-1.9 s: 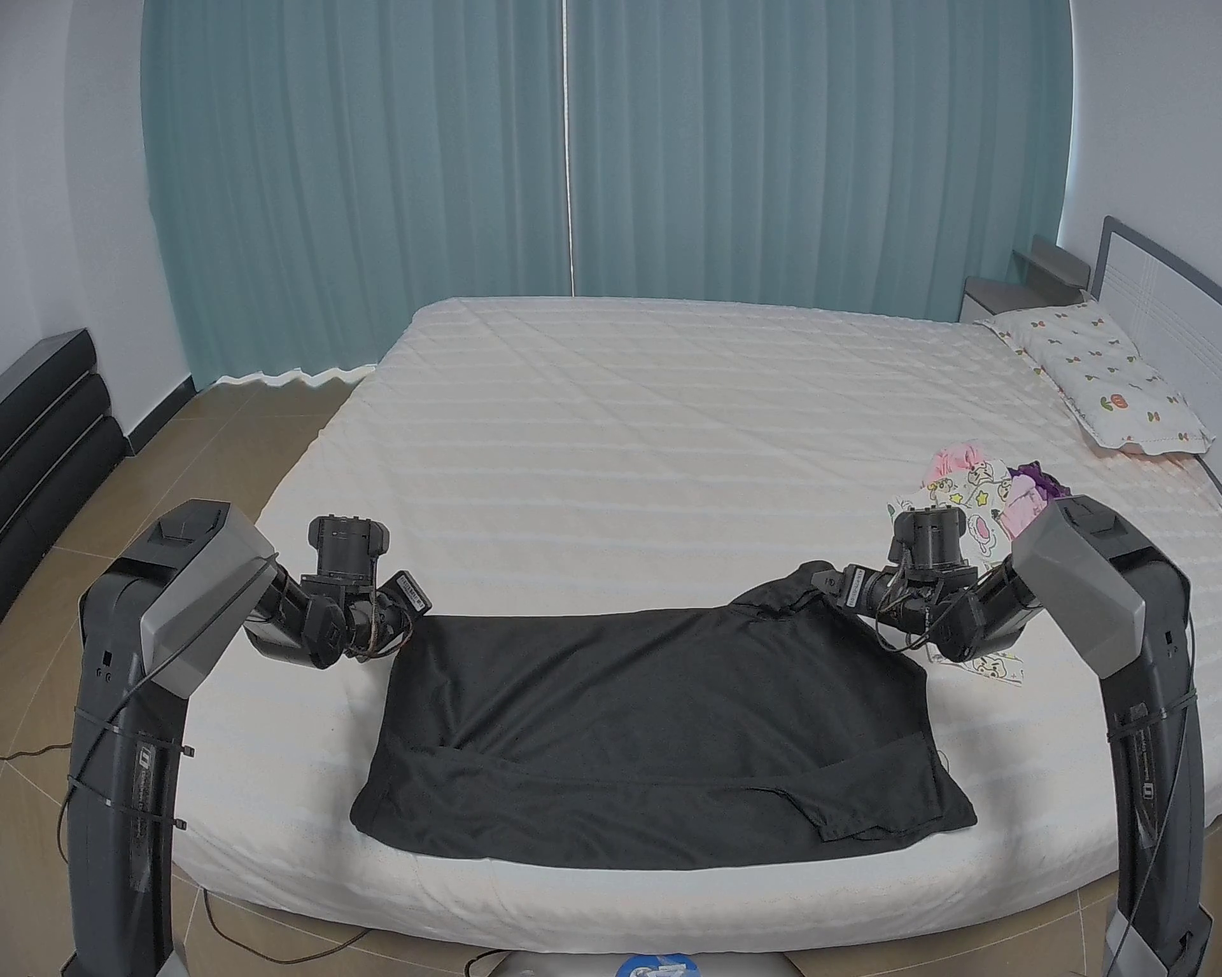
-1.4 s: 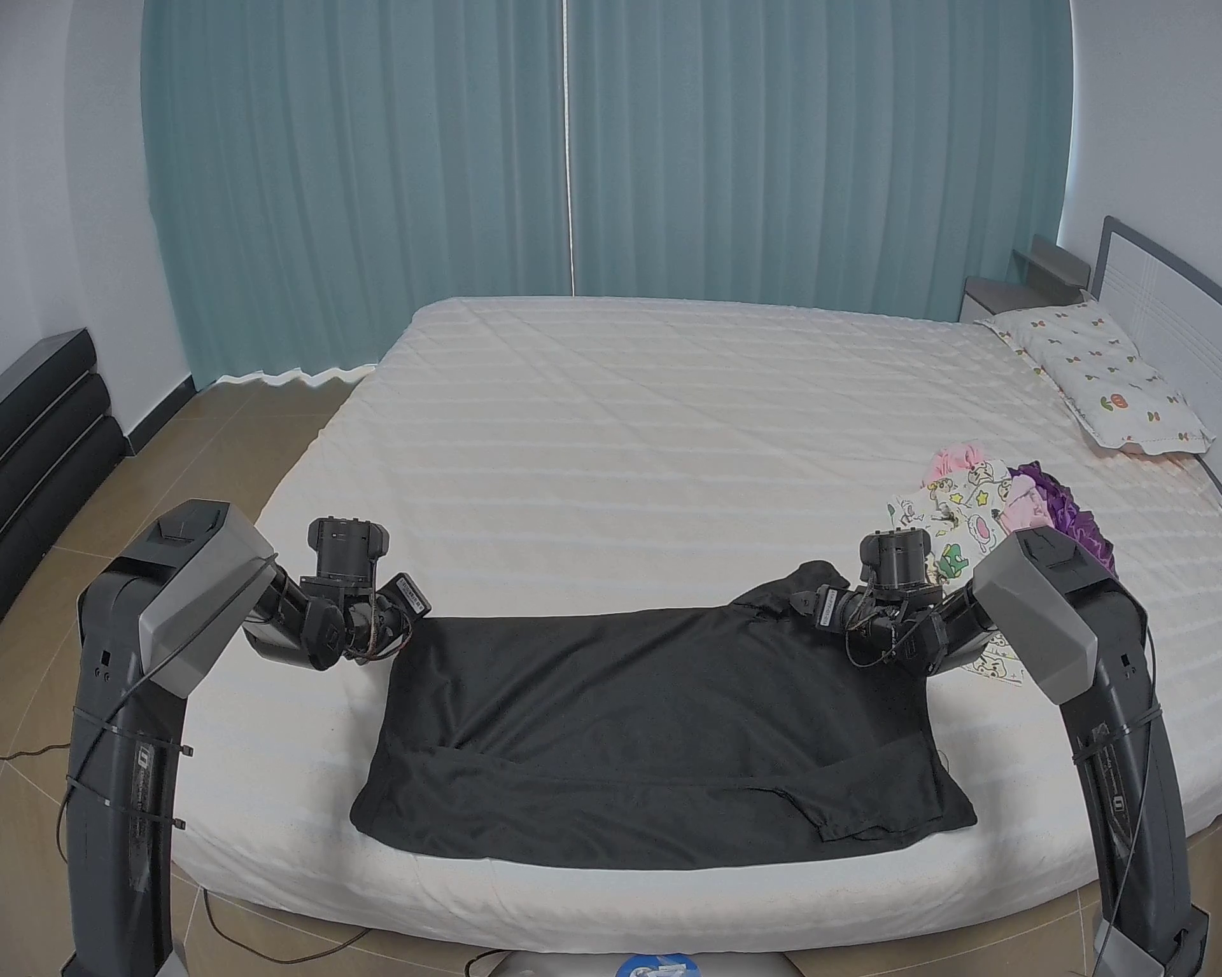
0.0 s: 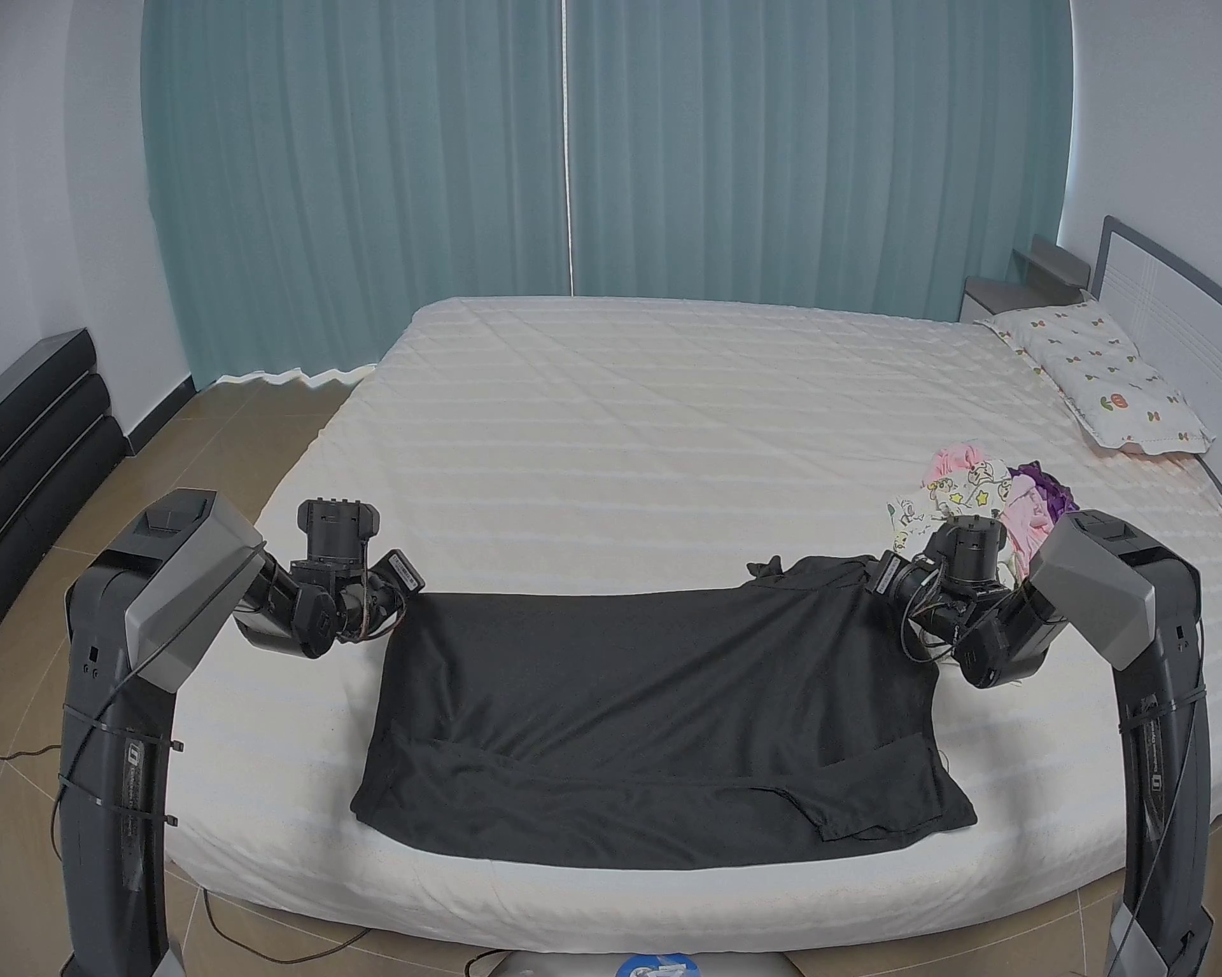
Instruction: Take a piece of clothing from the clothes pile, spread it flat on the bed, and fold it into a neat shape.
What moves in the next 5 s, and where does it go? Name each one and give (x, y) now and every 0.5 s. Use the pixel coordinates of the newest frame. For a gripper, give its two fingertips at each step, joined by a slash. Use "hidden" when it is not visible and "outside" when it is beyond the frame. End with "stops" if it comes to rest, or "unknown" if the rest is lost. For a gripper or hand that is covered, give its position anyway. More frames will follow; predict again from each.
black T-shirt: (664, 719) (664, 714) (664, 712) (664, 715) (663, 730) (664, 759) stops
robot's left gripper: (401, 585)/(404, 581) (390, 581)/(394, 578) (387, 580)/(390, 577) (386, 587)/(390, 584) (379, 608)/(383, 606) (370, 665)/(374, 663) (374, 722)/(388, 719) (341, 743)/(411, 721) (327, 715)/(374, 659) (356, 712)/(400, 653) (356, 716)/(401, 658)
robot's right gripper: (873, 562)/(876, 563) (877, 553)/(880, 555) (889, 548)/(892, 550) (886, 551)/(889, 553) (899, 583)/(903, 585) (908, 668)/(911, 669) (901, 720)/(911, 722) (899, 675)/(952, 692) (857, 648)/(911, 669) (834, 672)/(890, 693) (850, 687)/(880, 697)

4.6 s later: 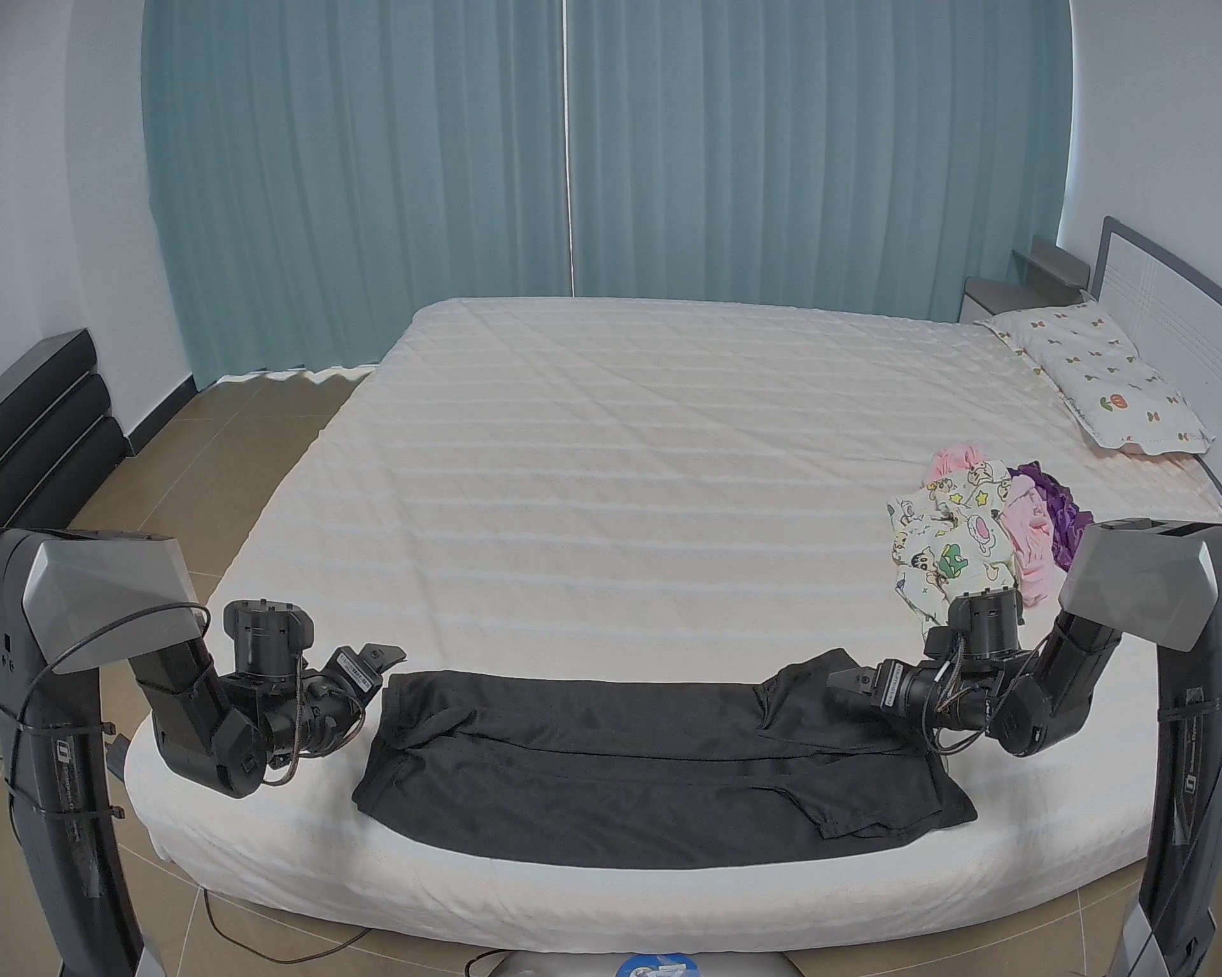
robot's left gripper: (356, 714)/(401, 655) (356, 717)/(401, 658) (357, 719)/(403, 661) (358, 721)/(404, 663) (355, 722)/(402, 665) (374, 724)/(424, 679) (369, 708)/(372, 705) (351, 724)/(401, 686) (396, 721)/(430, 700) (375, 709)/(379, 706) (369, 692)/(380, 684)
robot's right gripper: (833, 675)/(890, 695) (862, 690)/(872, 693) (886, 698)/(888, 700) (898, 723)/(901, 724) (881, 717)/(926, 736) (886, 702)/(937, 736) (888, 709)/(939, 742) (890, 715)/(941, 748) stops

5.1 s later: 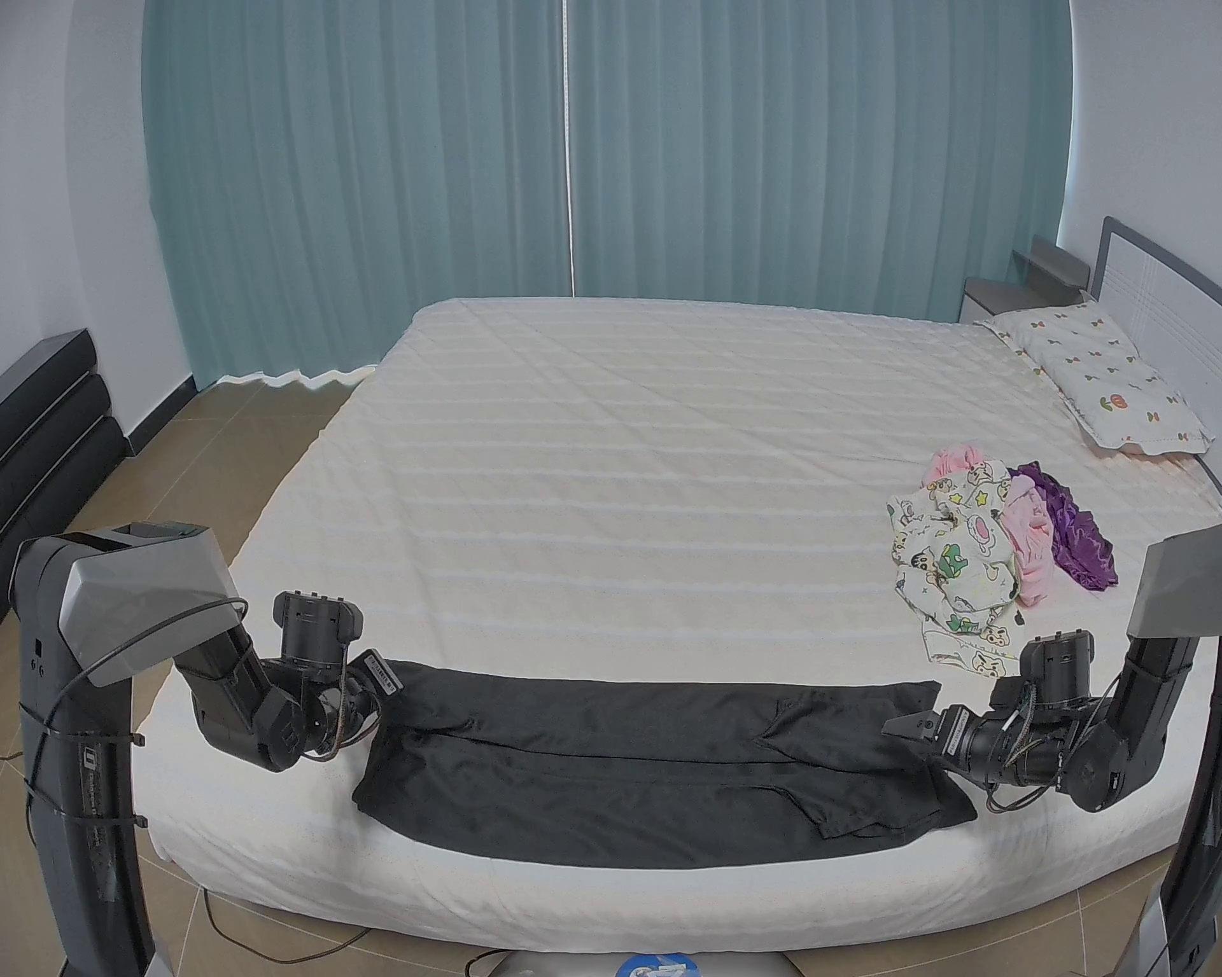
black T-shirt: (661, 767) (661, 767) (661, 767) (661, 767) (661, 767) (661, 767) (661, 767) (661, 767) (661, 767) (661, 752) (662, 736)
robot's left gripper: (355, 697)/(388, 672) (365, 722)/(424, 673) (395, 703)/(405, 694) (391, 679)/(394, 676) (389, 669)/(392, 665) (389, 669)/(392, 665) (389, 670)/(392, 666) (389, 670)/(392, 666) (389, 669)/(392, 665) (389, 640)/(392, 636) (384, 590)/(387, 586)
robot's right gripper: (888, 723)/(939, 756) (887, 722)/(937, 757) (897, 714)/(943, 754) (886, 710)/(928, 764) (867, 707)/(908, 766) (851, 711)/(899, 768) (848, 731)/(896, 790) (846, 726)/(894, 784) (880, 750)/(882, 753) (906, 654)/(907, 659) (912, 588)/(914, 592)

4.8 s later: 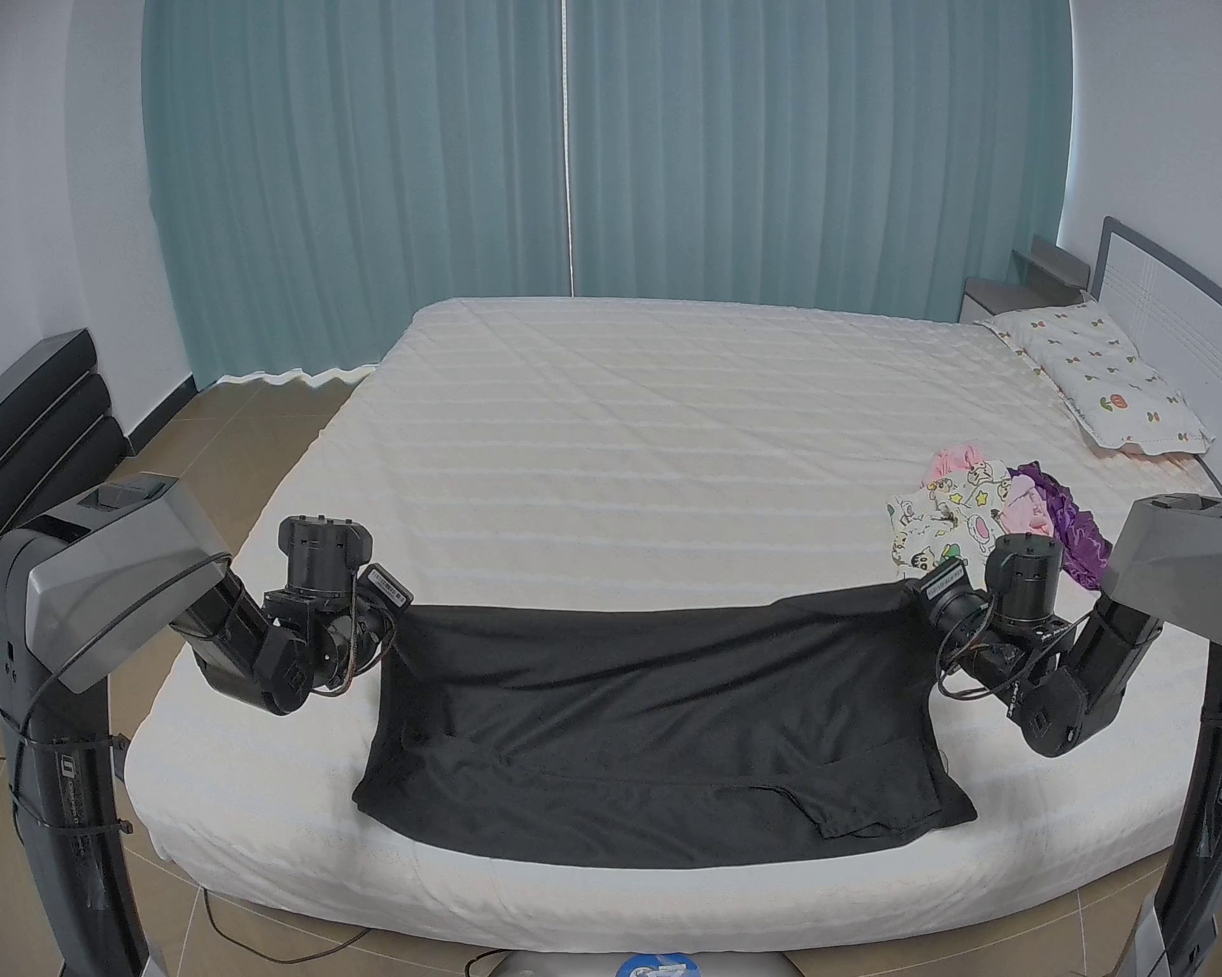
black T-shirt: (663, 729) (662, 745) (661, 762) stops
robot's left gripper: (385, 601)/(388, 597) (384, 641)/(387, 638) (388, 700)/(392, 698) (392, 743)/(403, 738) (338, 754)/(412, 723) (334, 791)/(406, 760) (351, 807)/(355, 805) (326, 821)/(358, 809) (323, 751)/(399, 731) (358, 744)/(433, 741) (394, 750)/(399, 750)
robot's right gripper: (913, 574)/(915, 578) (916, 633)/(918, 636) (909, 706)/(912, 709) (905, 731)/(913, 737) (901, 698)/(950, 744) (914, 720)/(960, 767) stops

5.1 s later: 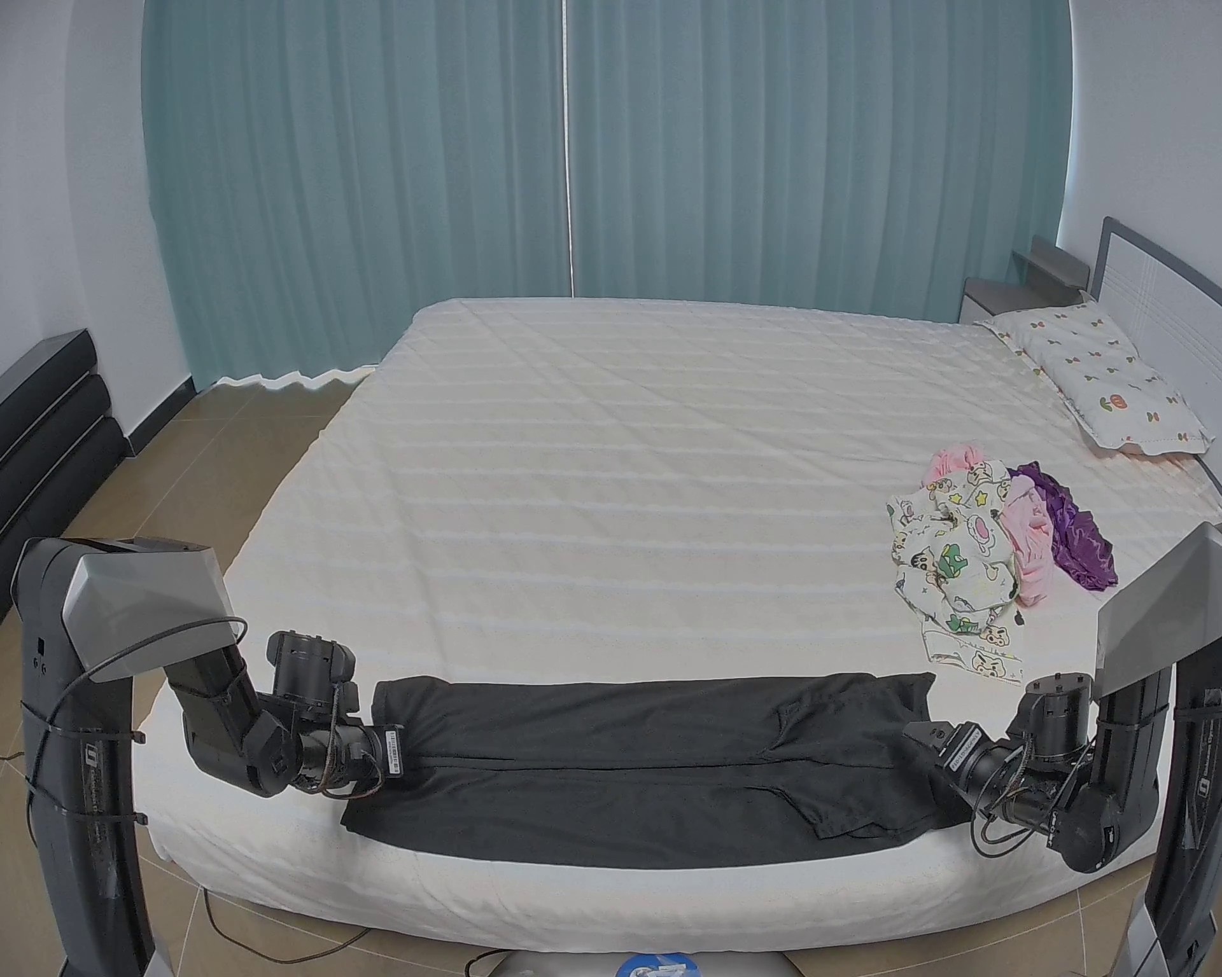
black T-shirt: (659, 767) (657, 762) (654, 742) (653, 734) (632, 735) (605, 738) (562, 739) (511, 743) (494, 751) (491, 754) (492, 742)
robot's left gripper: (391, 750)/(397, 750) (389, 749)/(395, 749) (387, 723)/(392, 722) (386, 704)/(392, 703) (423, 694)/(429, 693) (469, 699)/(476, 698) (530, 682)/(537, 681) (585, 683)/(592, 682) (553, 709)/(642, 688) (494, 681)/(572, 626) (418, 721)/(485, 658)

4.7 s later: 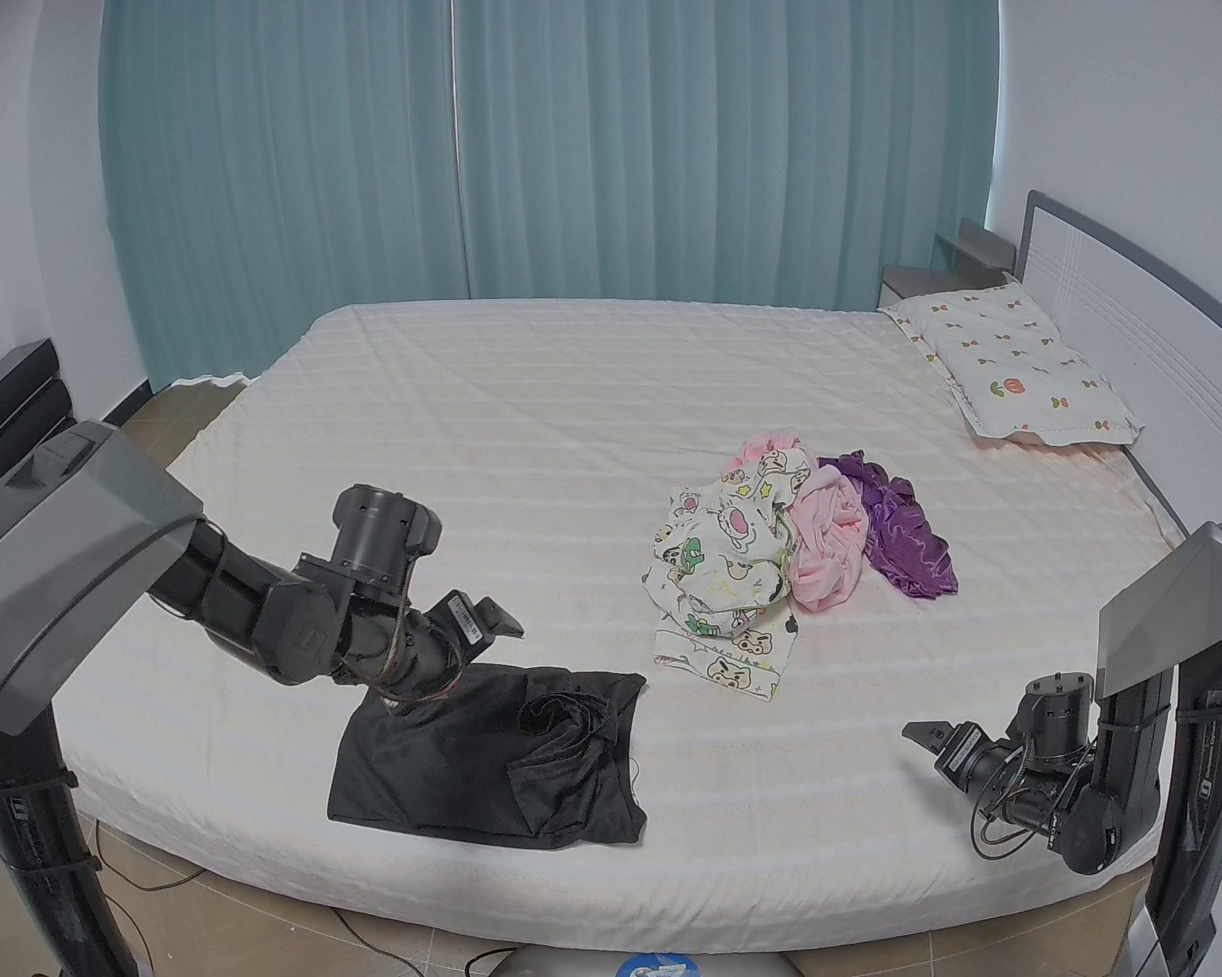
black T-shirt: (491, 754) (493, 733) (507, 721) (547, 722) (632, 723) (707, 725) (727, 732) stops
robot's left gripper: (442, 701)/(515, 641) (410, 725)/(474, 661) (396, 724)/(453, 657) (374, 720)/(423, 650) (368, 719)/(414, 647) (368, 722)/(414, 651) stops
robot's right gripper: (909, 726)/(954, 774) (904, 732)/(950, 780) (893, 733)/(941, 779) (864, 711)/(916, 753) (780, 714)/(852, 744) (760, 708)/(842, 730) (774, 720)/(858, 736) (787, 738)/(872, 745) (843, 746)/(924, 754) (888, 722)/(963, 734) (824, 641)/(895, 676)

